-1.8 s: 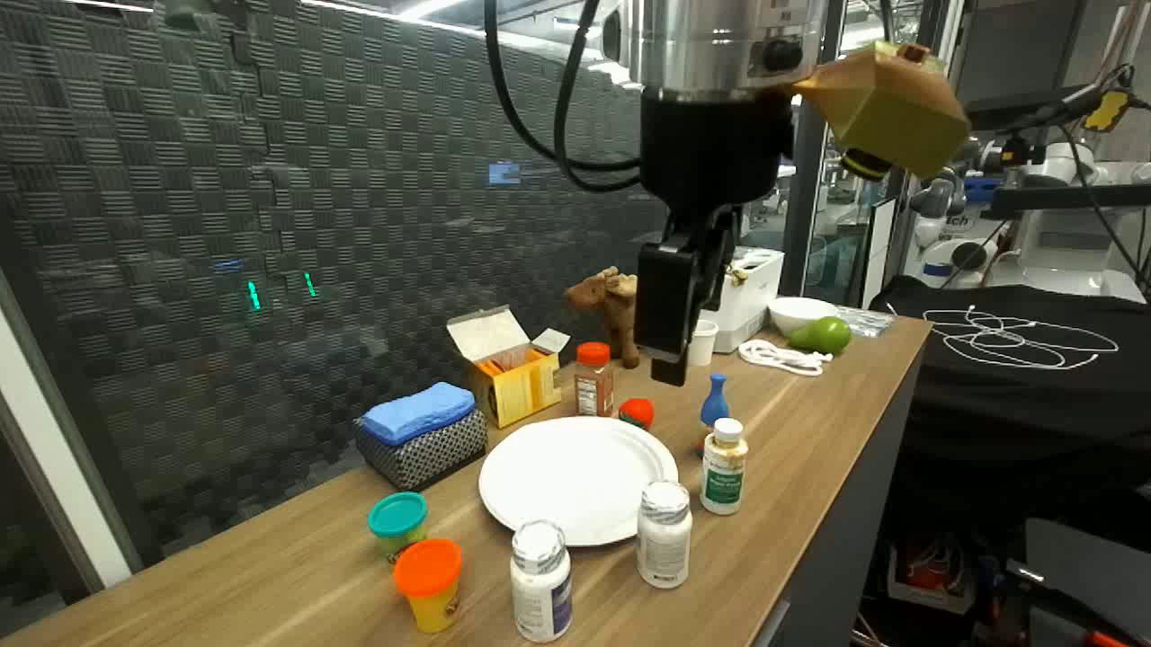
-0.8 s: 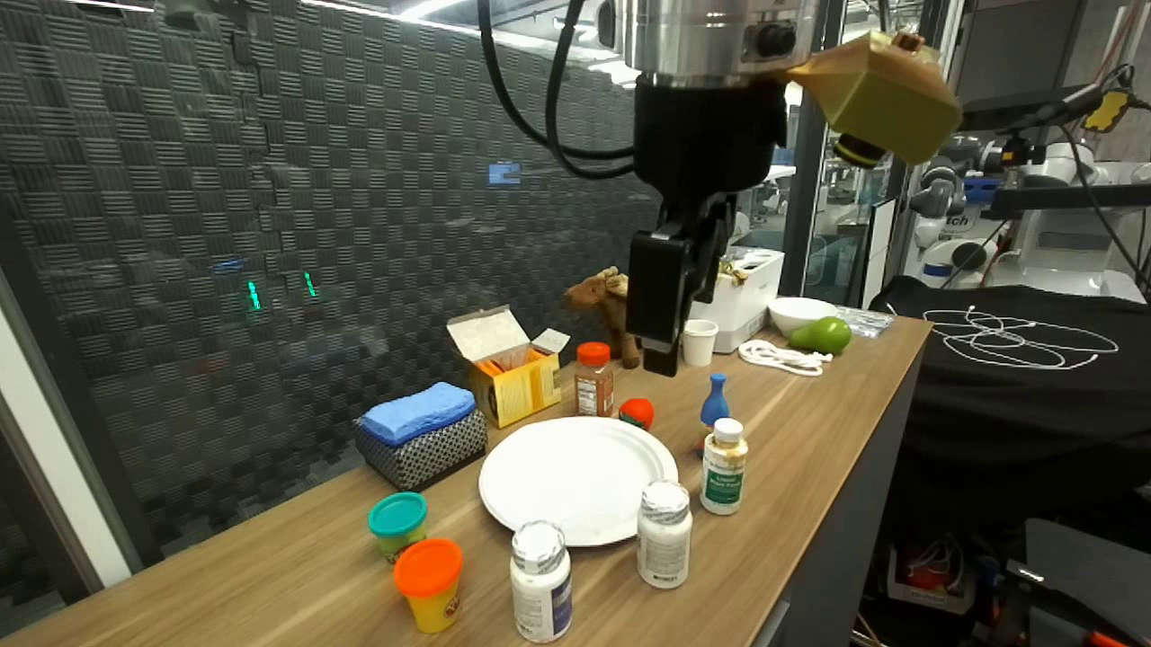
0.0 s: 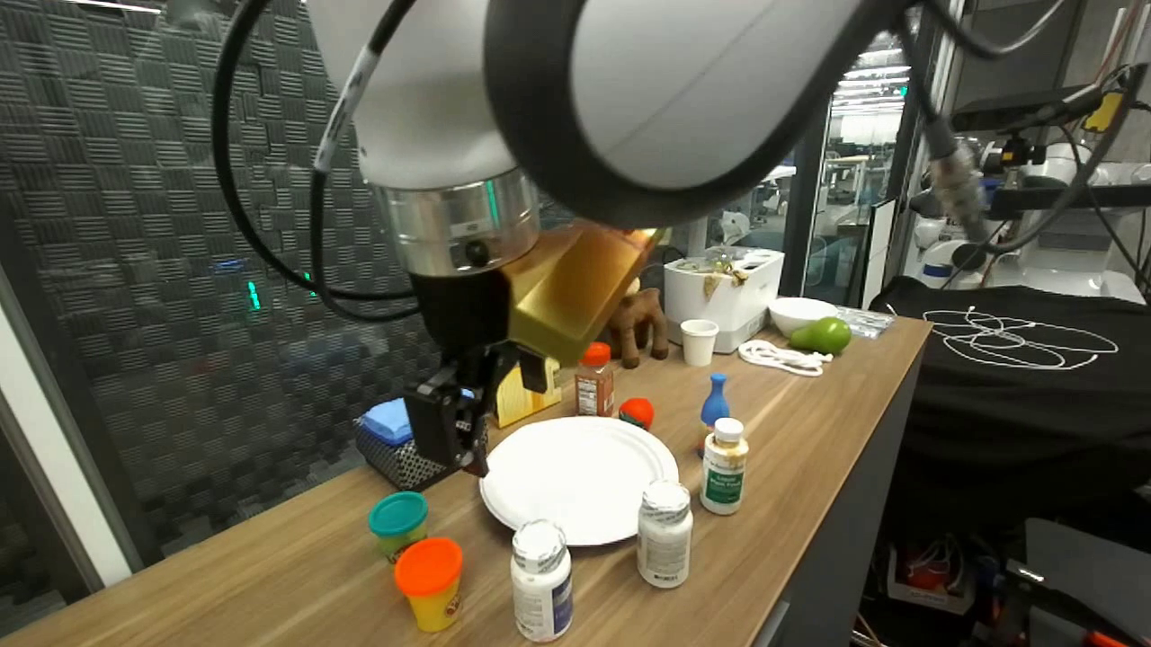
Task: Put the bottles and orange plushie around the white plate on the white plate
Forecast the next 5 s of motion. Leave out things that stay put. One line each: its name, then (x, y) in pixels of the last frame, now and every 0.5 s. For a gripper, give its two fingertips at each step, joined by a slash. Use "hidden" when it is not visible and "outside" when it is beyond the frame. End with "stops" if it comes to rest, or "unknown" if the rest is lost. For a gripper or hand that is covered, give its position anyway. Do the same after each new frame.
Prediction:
play dough tub with teal lid: (399, 528) (399, 528) (398, 528) (396, 527) (394, 519) (403, 459) (458, 413) (513, 431) (522, 434) (508, 421) (520, 441)
white paper plate: (577, 480) (577, 480) (577, 480) (577, 480) (577, 480) (577, 480) (577, 480) (570, 480) (547, 487) stops
gripper: (530, 390)/(475, 465) (453, 438)/(370, 493) (427, 470)/(333, 520) (434, 492)/(348, 546) (419, 508)/(373, 540) (416, 438)/(373, 464) (480, 401)/(442, 420) (531, 424)/(497, 441) (538, 426)/(505, 441) (524, 414)/(489, 428) (536, 434)/(501, 450)

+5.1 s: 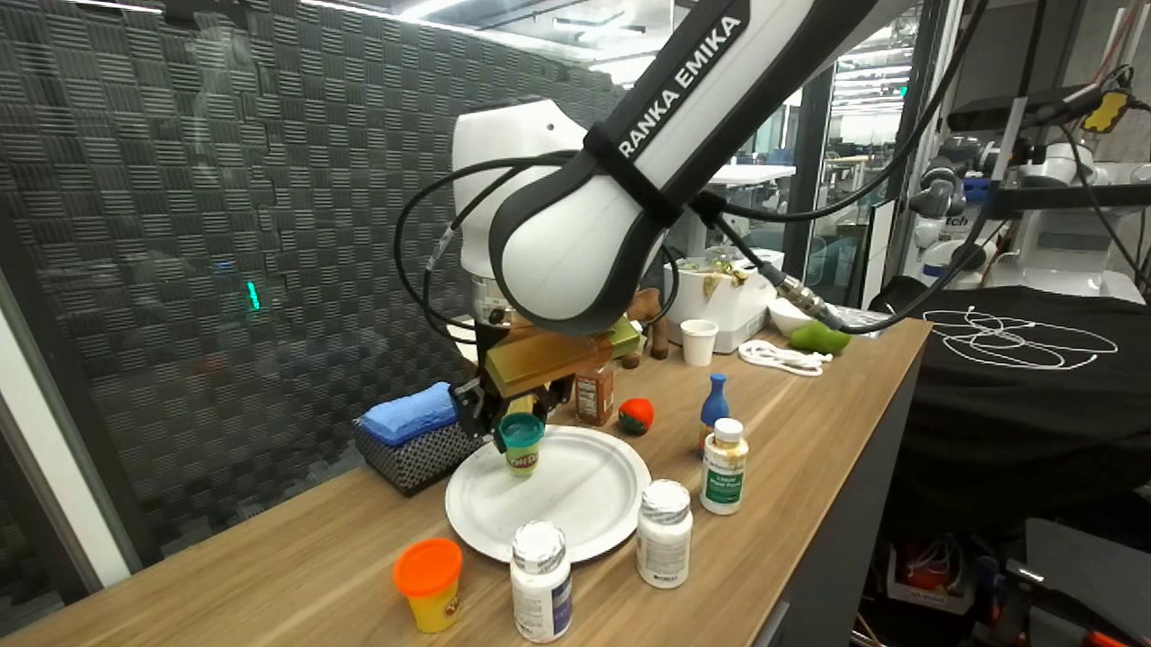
play dough tub with orange lid: (430, 584) (430, 584) (430, 584) (430, 584) (430, 584) (430, 584) (433, 584) (439, 570) (421, 519) (459, 467) (493, 467)
gripper: (535, 436)/(500, 451) (533, 439)/(496, 454) (545, 422)/(478, 449) (514, 403)/(437, 439) (471, 512)/(371, 587) (486, 559)/outside (457, 531)/(374, 620) (469, 541)/(427, 590) (446, 486)/(402, 528) (481, 440)/(444, 475) (512, 443)/(477, 477)

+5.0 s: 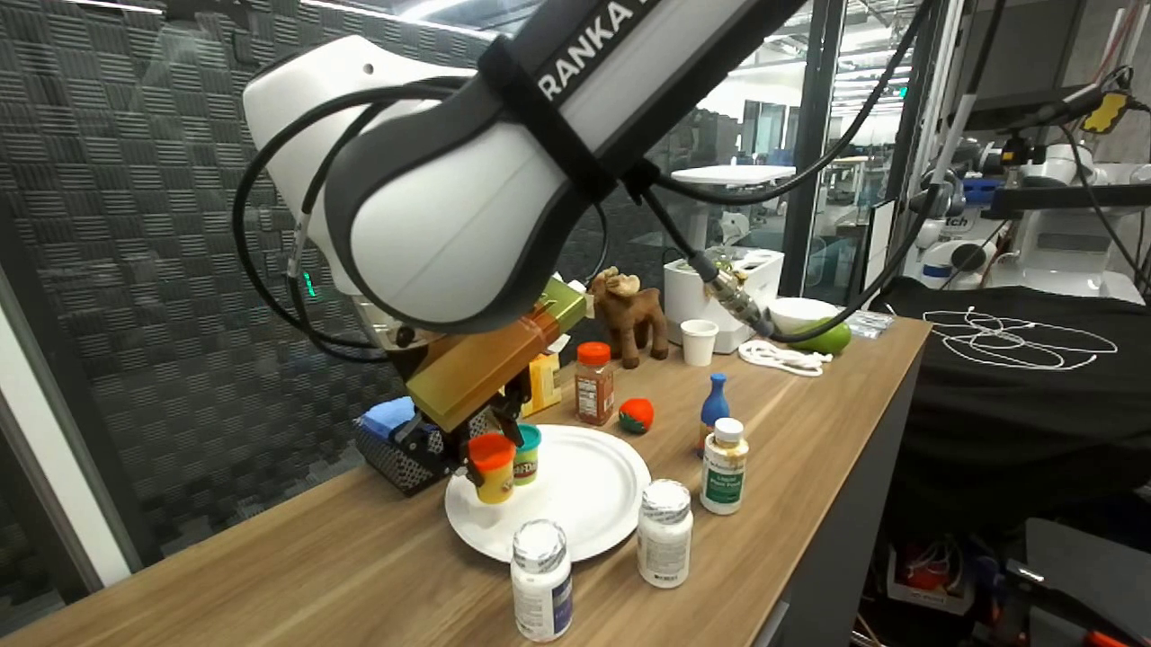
white bottle with purple label: (541, 582) (541, 582) (541, 582) (541, 582) (541, 582) (541, 582) (539, 584) (551, 542) (568, 484) (585, 428) (579, 430)
gripper: (512, 443)/(477, 477) (521, 452)/(487, 484) (520, 448)/(473, 494) (496, 433)/(421, 495) (533, 444)/(445, 502) (566, 522)/(470, 583) (566, 552)/(497, 601) (558, 522)/(511, 555) (566, 463)/(521, 488) (605, 410)/(567, 425) (597, 415)/(559, 427)

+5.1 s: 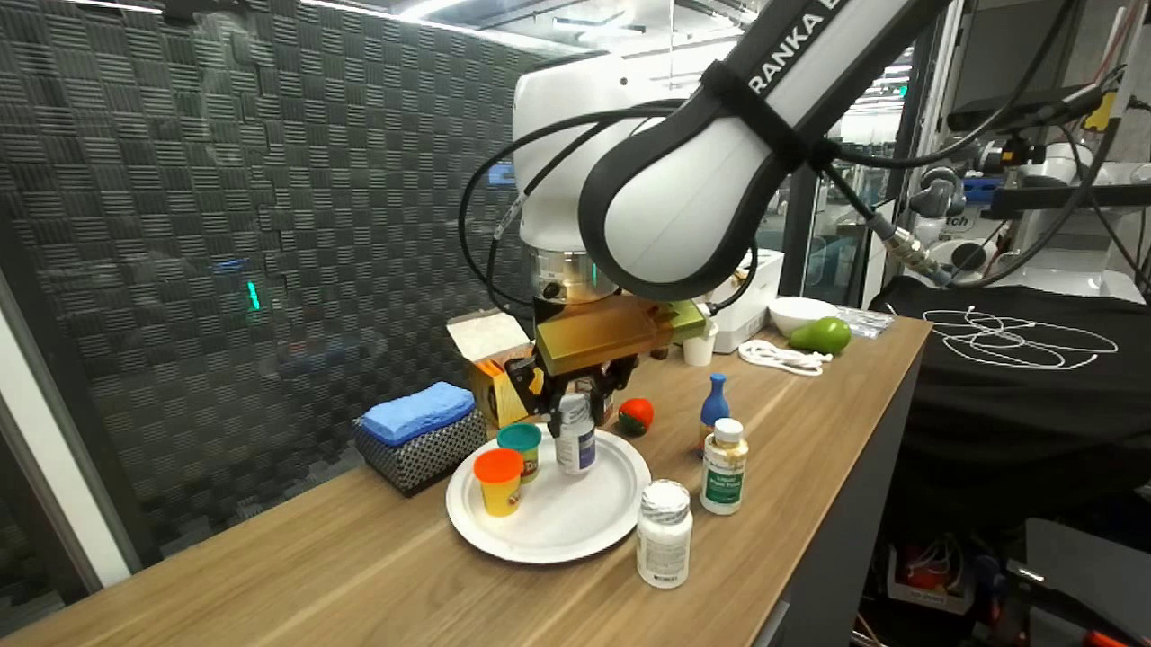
white pill bottle: (664, 536) (664, 536) (664, 536) (664, 536) (664, 535) (665, 534) (666, 533) (662, 521) (646, 488) (628, 458) (611, 449)
gripper: (594, 420)/(556, 432) (580, 423)/(542, 433) (579, 418)/(529, 432) (601, 400)/(523, 423) (656, 444)/(568, 473) (705, 496)/(610, 526) (704, 496)/(626, 520) (684, 481)/(641, 494) (667, 452)/(625, 463) (644, 404)/(604, 418) (616, 407)/(581, 426)

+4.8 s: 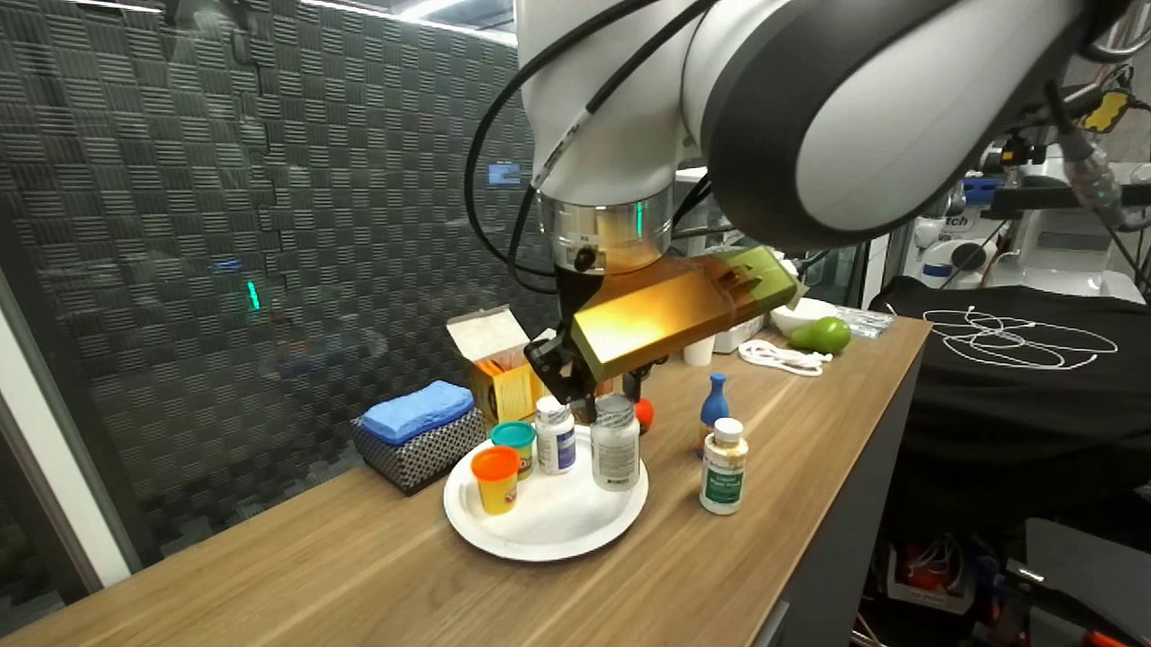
spice jar with red cap: (593, 383) hidden hidden hidden (593, 383) (593, 383) (593, 383) (593, 383) (597, 382) (593, 361) (555, 320)
gripper: (625, 398)/(588, 414) (610, 413)/(578, 434) (601, 415)/(571, 435) (604, 409)/(566, 432) (610, 365)/(542, 401) (639, 342)/(575, 367) (635, 347)/(574, 366) (620, 346)/(566, 359) (613, 364)/(581, 372) (609, 346)/(577, 358) (572, 282)/(536, 301)

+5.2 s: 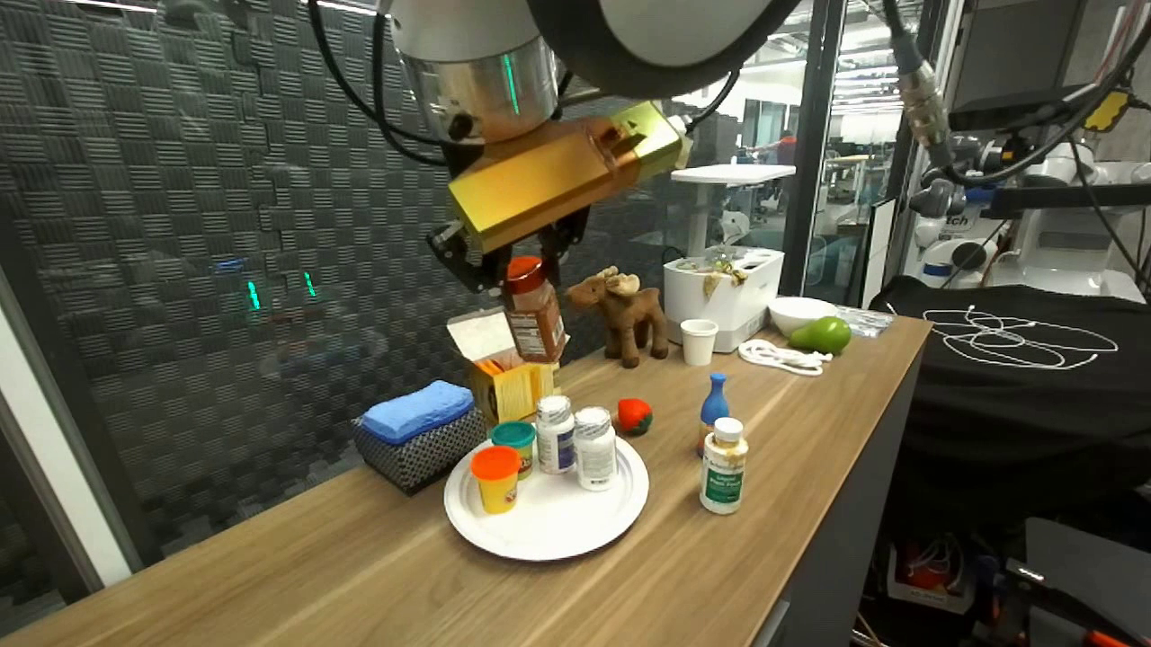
spice jar with red cap: (532, 311) (524, 380) (542, 434) (557, 465) (553, 456) (541, 452) stops
gripper: (548, 281)/(508, 301) (539, 342)/(497, 366) (562, 428)/(524, 452) (577, 434)/(541, 456) (575, 427)/(539, 445) (560, 424)/(524, 441) (571, 413)/(518, 443) (628, 377)/(555, 413) (717, 431)/(634, 457) (738, 417)/(654, 435) (756, 418)/(672, 434)

